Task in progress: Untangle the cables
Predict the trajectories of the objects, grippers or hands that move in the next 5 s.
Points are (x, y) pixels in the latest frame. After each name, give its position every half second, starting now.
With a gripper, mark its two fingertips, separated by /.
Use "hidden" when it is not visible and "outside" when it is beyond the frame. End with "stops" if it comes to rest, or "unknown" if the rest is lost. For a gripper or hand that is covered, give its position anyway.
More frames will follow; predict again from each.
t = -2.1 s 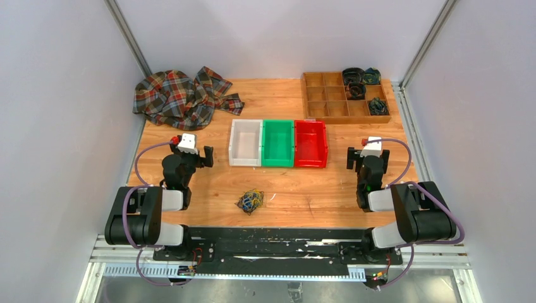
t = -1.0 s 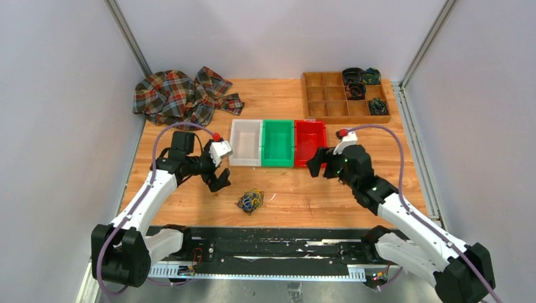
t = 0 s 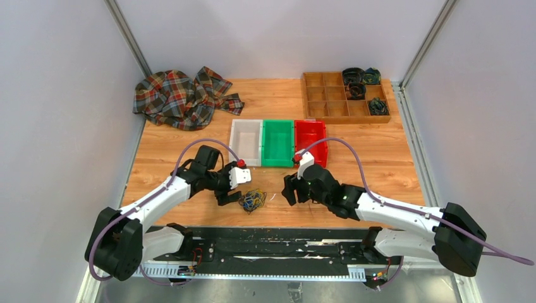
tangled bundle of blue, yellow and dark cables: (252, 201) (253, 201) (254, 200) (247, 192) (243, 193) (249, 193) (259, 192) (269, 196) (278, 202) stops
thin brown cable: (252, 201) (253, 201) (254, 200) (247, 192) (243, 193) (249, 192) (258, 190) (268, 194) (277, 200) (282, 206) (279, 205)
thin brown cable: (252, 201) (253, 201) (254, 200) (247, 192) (243, 193) (249, 193) (259, 192) (269, 196) (278, 202) stops
robot's left gripper: (236, 182)/(239, 200) (239, 188)/(240, 203) (243, 198)/(243, 198) (242, 184)/(242, 184) (240, 183)/(240, 183) (243, 183)/(243, 183) (245, 179)/(245, 179) (242, 166)/(242, 166) (232, 142)/(232, 142) (234, 172)/(239, 184) (251, 191)/(253, 206)
robot's right gripper: (283, 192)/(296, 185) (282, 193)/(294, 186) (283, 192)/(290, 188) (272, 196)/(286, 185) (246, 187)/(261, 174) (239, 178)/(254, 165) (248, 183)/(262, 173) (263, 188)/(277, 181) (277, 201)/(293, 193) (274, 188)/(281, 184) (283, 202)/(296, 196)

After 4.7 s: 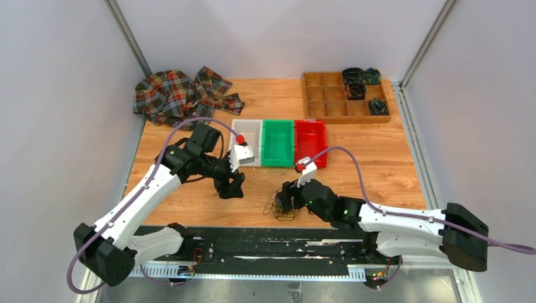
tangled bundle of blue, yellow and dark cables: (283, 207) (275, 203) (268, 200) (263, 196) (266, 188) (267, 183) (231, 197) (199, 211) (199, 212) (226, 192) (243, 189)
thin brown cable: (283, 207) (275, 203) (268, 200) (263, 196) (270, 188) (277, 183) (237, 198) (200, 213) (199, 213) (226, 193) (244, 191)
thin brown cable: (283, 207) (275, 203) (268, 200) (263, 196) (268, 188) (273, 184) (234, 198) (199, 212) (199, 213) (226, 193) (243, 191)
robot's left gripper: (241, 180)/(244, 196) (260, 192)/(261, 209) (265, 182)/(266, 198) (262, 191)/(262, 191) (258, 187)/(258, 187) (240, 182)/(240, 182) (221, 193)/(221, 196) (224, 177)/(227, 197) (207, 201)/(204, 211) (235, 173)/(235, 173) (245, 179)/(245, 179)
robot's right gripper: (278, 194)/(293, 186) (287, 206)/(292, 204) (271, 194)/(272, 194) (268, 193)/(268, 193) (279, 181)/(280, 181) (298, 177)/(299, 177) (314, 180)/(315, 180) (285, 184)/(287, 183) (287, 185)/(289, 184) (285, 183)/(292, 180) (261, 177)/(270, 172)

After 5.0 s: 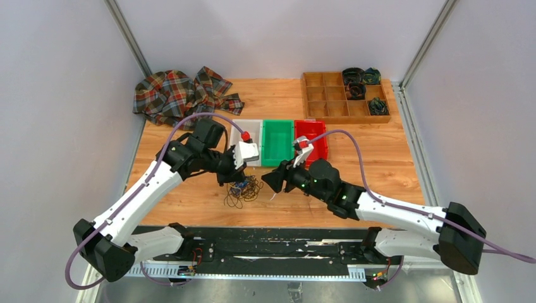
tangled bundle of blue, yellow and dark cables: (243, 189) (245, 189) (240, 193) (217, 200) (226, 194) (240, 188) (240, 188) (240, 191) (240, 199) (243, 201) (244, 202)
thin brown cable: (244, 191) (249, 188) (258, 184) (266, 177) (271, 172) (259, 175) (252, 177) (246, 177) (241, 168) (237, 164) (230, 154)
thin brown cable: (243, 191) (245, 191) (240, 194) (217, 202) (227, 195) (240, 190) (240, 190) (240, 193) (240, 200) (243, 201) (244, 202)
robot's left gripper: (245, 179)/(245, 179) (247, 179)/(247, 179) (242, 180)/(242, 180) (212, 192)/(212, 192) (219, 164)/(225, 188) (248, 151)/(252, 181) (264, 154)/(265, 176) (260, 152)/(260, 152) (255, 136)/(255, 136) (249, 127)/(249, 127) (234, 105)/(234, 105)
robot's right gripper: (262, 177)/(271, 172) (260, 175)/(260, 175) (293, 165)/(293, 165) (331, 150)/(332, 150) (326, 143)/(326, 142) (288, 151)/(289, 151) (272, 151)/(272, 151) (278, 160)/(289, 149) (248, 170)/(261, 155) (230, 178)/(239, 162) (226, 182)/(232, 174)

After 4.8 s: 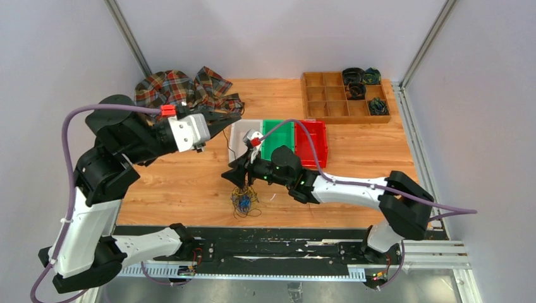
thin brown cable: (234, 161) (216, 148) (189, 140) (170, 138) (193, 140) (203, 139) (224, 153) (239, 173) (253, 159) (314, 124) (330, 108)
robot's left gripper: (242, 116)/(242, 116) (201, 62)/(201, 62) outside outside (151, 26)/(151, 26) (145, 26)/(145, 26) (197, 103)/(198, 104) (227, 164)/(229, 173) (246, 142)/(247, 151) (240, 126)/(246, 148) (223, 132)/(232, 163)
robot's right gripper: (222, 175)/(227, 166) (237, 193)/(246, 184) (247, 199)/(255, 191) (254, 197)/(262, 191) (244, 194)/(256, 178) (226, 191)/(229, 185) (236, 177)/(236, 177) (243, 183)/(243, 182) (265, 146)/(266, 145) (329, 75)/(330, 75) (322, 80)/(323, 80)

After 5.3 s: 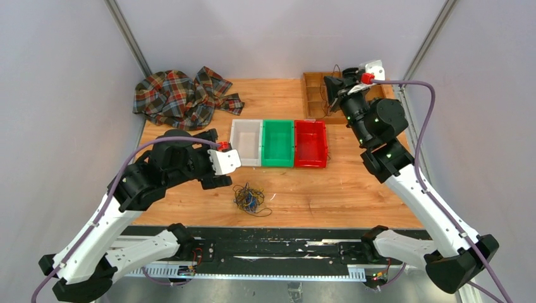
thin brown cable: (327, 105) (325, 93) (318, 102) (313, 122) (311, 142) stops
thin brown cable: (250, 199) (250, 199) (250, 199) (250, 199) (250, 199) (250, 199) (250, 199) (249, 199) (247, 194) (244, 186) (243, 178)
robot's left gripper: (217, 140)/(227, 169) (212, 139)/(225, 165) (211, 141)/(224, 167) (210, 142)/(223, 168) (210, 142)/(224, 168) (213, 145)/(225, 171) (229, 176)/(235, 198) (239, 186)/(243, 195) (240, 188)/(240, 188) (241, 161)/(241, 161) (240, 160)/(240, 160)
robot's right gripper: (325, 76)/(326, 76) (336, 52)/(337, 52) (320, 70)/(320, 69) (313, 99)/(314, 99) (312, 133)/(313, 133) (308, 132)/(321, 130) (294, 162)/(307, 157) (292, 169)/(301, 165) (292, 169)/(298, 166) (259, 174)/(273, 163) (239, 170)/(252, 159)

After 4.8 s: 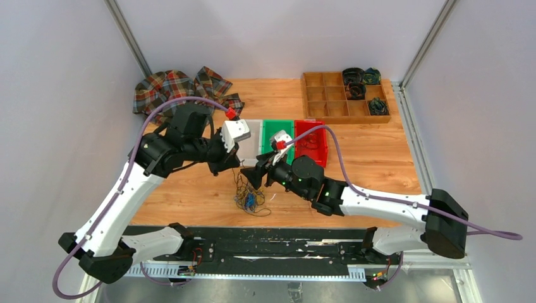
tangled bundle of blue, yellow and dark cables: (250, 200) (250, 200) (249, 200) (249, 199) (250, 199) (246, 193) (264, 190) (252, 199) (247, 198) (247, 199) (231, 198)
thin brown cable: (244, 183) (241, 168) (235, 148) (213, 129) (213, 122) (238, 151) (249, 151) (244, 155) (244, 160) (244, 164) (238, 163)
robot's left gripper: (240, 164)/(240, 164) (242, 149)/(242, 149) (218, 91)/(218, 91) (172, 39)/(172, 39) (172, 34)/(172, 34) (193, 85)/(193, 85) (230, 142)/(232, 147) (245, 146)/(249, 157) (249, 150)/(249, 150) (244, 141)/(244, 141) (245, 134)/(245, 134)
robot's right gripper: (241, 169)/(255, 157) (237, 169)/(248, 161) (252, 183)/(262, 177) (255, 176)/(270, 166) (229, 179)/(239, 165) (235, 154)/(236, 153) (243, 129)/(244, 129) (230, 134)/(231, 133) (225, 139)/(227, 136) (248, 171)/(252, 156) (231, 176)/(237, 159)

